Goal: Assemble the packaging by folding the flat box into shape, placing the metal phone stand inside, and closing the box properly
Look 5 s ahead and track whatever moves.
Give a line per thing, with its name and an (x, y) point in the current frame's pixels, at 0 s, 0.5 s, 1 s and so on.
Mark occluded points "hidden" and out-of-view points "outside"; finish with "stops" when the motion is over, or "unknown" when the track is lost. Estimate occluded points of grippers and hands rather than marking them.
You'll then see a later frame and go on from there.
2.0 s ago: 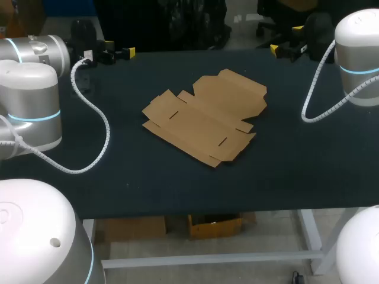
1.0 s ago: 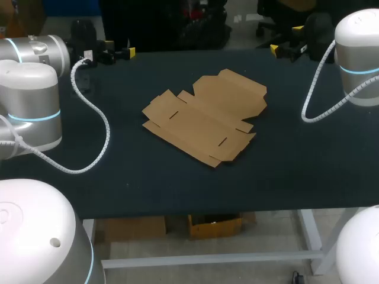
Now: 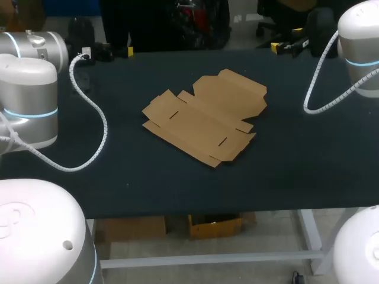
robot's left gripper: (118, 48) (117, 50) (117, 53) (115, 53) (115, 52) (117, 57) (121, 62) (125, 65) (126, 64) (134, 68) (137, 73)
robot's right gripper: (287, 39) (290, 41) (291, 46) (293, 46) (293, 46) (293, 54) (294, 64) (293, 70) (293, 69) (290, 82) (289, 92)

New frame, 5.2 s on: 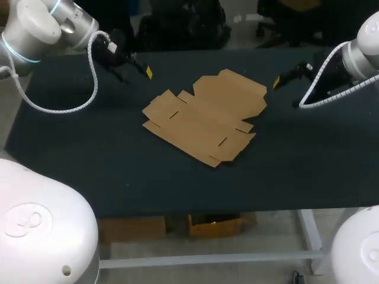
robot's left gripper: (139, 77) (147, 88) (150, 95) (150, 98) (152, 100) (153, 101) (153, 106) (152, 115) (148, 121) (145, 111) (149, 109)
robot's right gripper: (288, 96) (286, 100) (285, 103) (283, 110) (288, 115) (291, 119) (294, 120) stops

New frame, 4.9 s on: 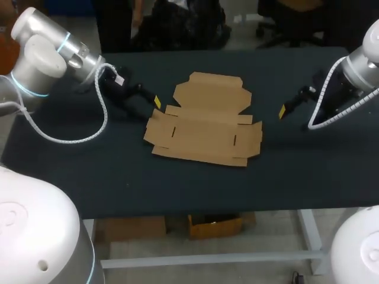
brown cardboard box blank: (207, 122) (207, 122) (206, 124) (206, 128) (205, 133) (205, 133) (206, 133) (206, 137) (206, 140) stops
robot's left gripper: (148, 109) (153, 114) (153, 119) (152, 128) (150, 129) (153, 129) (153, 133) (153, 136) (153, 140) (152, 142) (148, 130)
robot's right gripper: (296, 122) (296, 122) (299, 124) (300, 126) (300, 127) (301, 127) (298, 127) (299, 127) (298, 128) (298, 129) (297, 126)

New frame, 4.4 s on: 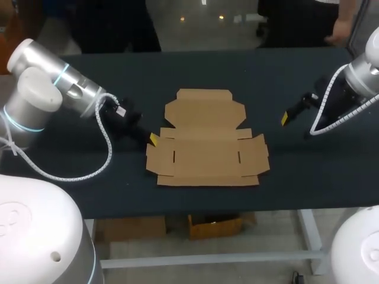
robot's left gripper: (152, 142) (150, 134) (139, 118) (136, 111) (137, 104) (139, 106) (139, 105) (140, 108) (144, 115) (145, 121) (147, 125)
robot's right gripper: (298, 129) (297, 127) (293, 116) (288, 107) (287, 102) (284, 106) (284, 105) (278, 109) (272, 115) (269, 119) (266, 124)

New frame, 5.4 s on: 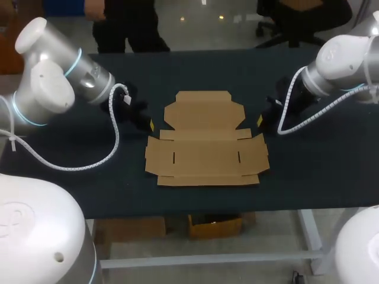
robot's left gripper: (149, 127) (150, 131) (150, 132) (151, 133) (151, 134) (154, 134) (157, 133) stops
robot's right gripper: (263, 124) (259, 128) (258, 130) (256, 131) stops

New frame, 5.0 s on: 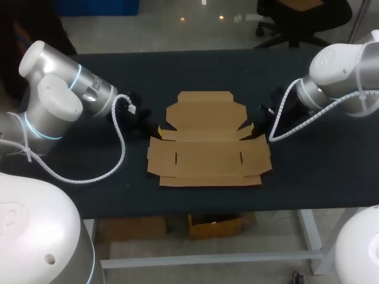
robot's left gripper: (158, 133) (160, 131) (162, 133) (160, 134) (161, 134) (165, 131) (168, 130) stops

